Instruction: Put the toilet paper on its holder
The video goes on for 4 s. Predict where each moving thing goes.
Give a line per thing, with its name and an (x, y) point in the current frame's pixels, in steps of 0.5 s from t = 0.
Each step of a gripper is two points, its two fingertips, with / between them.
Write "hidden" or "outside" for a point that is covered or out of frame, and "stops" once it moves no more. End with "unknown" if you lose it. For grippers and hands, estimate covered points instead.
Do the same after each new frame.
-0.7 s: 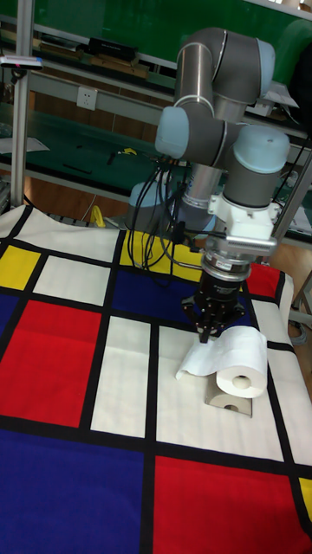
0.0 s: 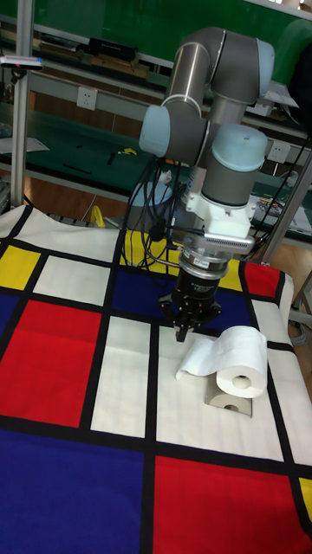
black robot gripper: (178, 340)/(182, 341) (172, 345)/(176, 346) (166, 350)/(170, 351) (164, 354)/(168, 354) (162, 358)/(165, 358) (160, 361)/(164, 361) (157, 364)/(161, 364) (153, 367)/(157, 368) (144, 371)/(148, 371)

